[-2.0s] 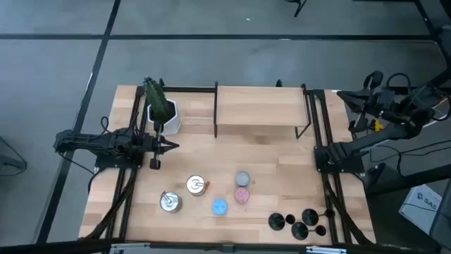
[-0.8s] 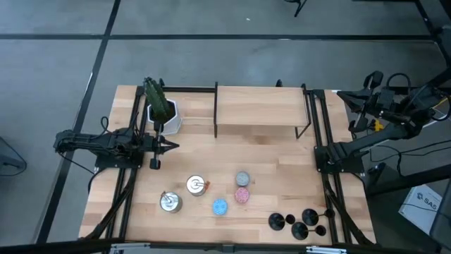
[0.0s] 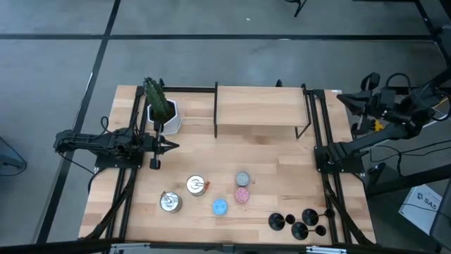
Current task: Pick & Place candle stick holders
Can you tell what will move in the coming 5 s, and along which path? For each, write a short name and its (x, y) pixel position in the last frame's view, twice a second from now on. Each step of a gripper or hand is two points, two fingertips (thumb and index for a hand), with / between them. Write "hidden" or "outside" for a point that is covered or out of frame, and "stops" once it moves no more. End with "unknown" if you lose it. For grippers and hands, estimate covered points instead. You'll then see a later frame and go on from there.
robot's right gripper: (337, 96)/(337, 96) (333, 136)/(333, 136) (308, 166)/(308, 166) (303, 181)/(302, 181) (293, 183)/(292, 183) (299, 189)/(299, 189) (296, 183)/(296, 183) (293, 185)/(293, 184) (294, 189)/(293, 182) (303, 197)/(301, 188) (314, 205)/(312, 196)

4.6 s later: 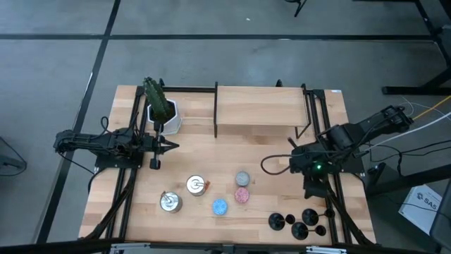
black candlestick holder: (318, 216) (318, 216) (318, 216) (318, 216) (318, 216) (318, 216) (318, 216) (318, 216) (318, 216) (319, 215) (323, 202)
robot's right gripper: (306, 198)/(305, 190) (315, 206)/(314, 196) (318, 208)/(315, 198) (309, 206)/(306, 196) (311, 213)/(307, 202) (320, 217)/(318, 205) (330, 221)/(326, 209) (328, 217)/(325, 204) (327, 215)/(325, 206) (330, 215)/(329, 208) (330, 201)/(330, 194)

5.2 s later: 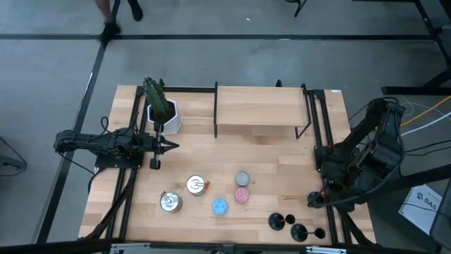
black candlestick holder: (325, 194) (307, 179) (301, 156) (295, 134) (291, 110) (285, 110) (279, 109) (275, 110) stops
robot's right gripper: (330, 193)/(330, 186) (317, 176)/(318, 170) (308, 158)/(310, 152) (302, 134)/(304, 129) (298, 108)/(302, 104) (290, 107)/(294, 104) (289, 104)/(294, 100) (288, 100)/(294, 95) (293, 106)/(299, 101) (297, 119)/(301, 113) (288, 126)/(293, 121)

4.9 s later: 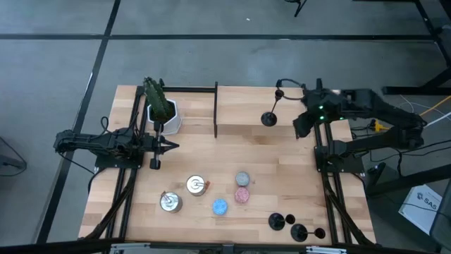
black candlestick holder: (273, 108) (273, 108) (273, 108) (273, 108) (273, 108) (273, 108) (273, 108) (273, 108) (273, 108) (278, 100) (291, 86)
robot's right gripper: (294, 122)/(298, 118) (275, 128)/(279, 123) (273, 123)/(279, 118) (268, 125)/(273, 120) (266, 121)/(271, 117) (270, 118)/(276, 114) (270, 112)/(276, 108) (271, 109)/(274, 107) (272, 108)/(273, 108) (279, 98)/(281, 97) (292, 86)/(293, 86)

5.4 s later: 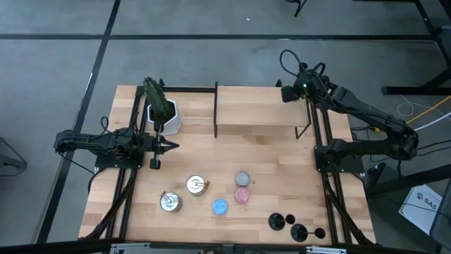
passerby's hand: outside outside outside outside outside outside (35, 146)/(39, 152) (82, 95)/(86, 101) (102, 50)/(105, 56) (117, 14)/(121, 20) outside
robot's right gripper: (296, 83)/(297, 82) (294, 82)/(295, 82) (295, 82)/(296, 82) (294, 85)/(297, 84) (290, 90)/(298, 87) (285, 106)/(292, 103) (278, 125)/(282, 119) (275, 142)/(278, 135) (280, 157)/(279, 147) (289, 175)/(285, 165) (304, 193)/(301, 185)

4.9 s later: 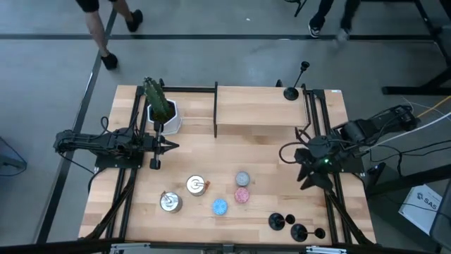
robot's right gripper: (301, 190)/(298, 182) (308, 198)/(305, 190) (319, 209)/(314, 200) (327, 219)/(321, 209) (321, 229)/(316, 218) (317, 233)/(314, 221) (318, 239)/(311, 227) (314, 235)/(310, 227) (312, 231)/(311, 229) (307, 222)/(307, 221) (307, 222)/(307, 222)

